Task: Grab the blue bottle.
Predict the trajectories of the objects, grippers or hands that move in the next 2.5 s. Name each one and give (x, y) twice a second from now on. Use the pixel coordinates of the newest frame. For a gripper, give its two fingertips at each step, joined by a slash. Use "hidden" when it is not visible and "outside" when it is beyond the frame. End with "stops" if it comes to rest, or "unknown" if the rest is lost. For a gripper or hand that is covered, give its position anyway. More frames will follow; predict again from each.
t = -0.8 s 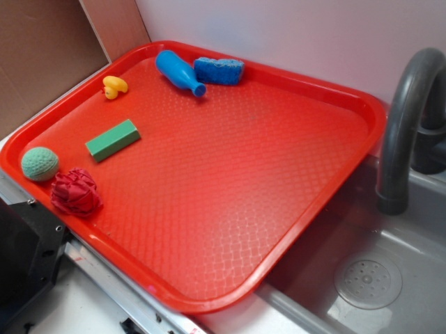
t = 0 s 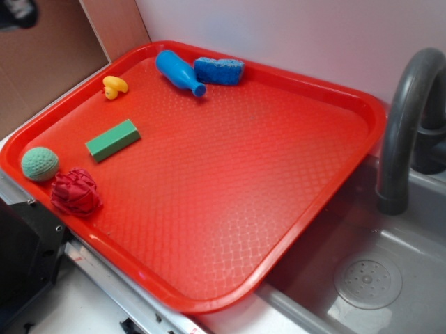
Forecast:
robot's right gripper: outside/(18, 25) (54, 51)/(106, 26) (111, 64)/(155, 39) (138, 72)/(178, 49) (151, 89)/(190, 70) (160, 89)/(190, 74)

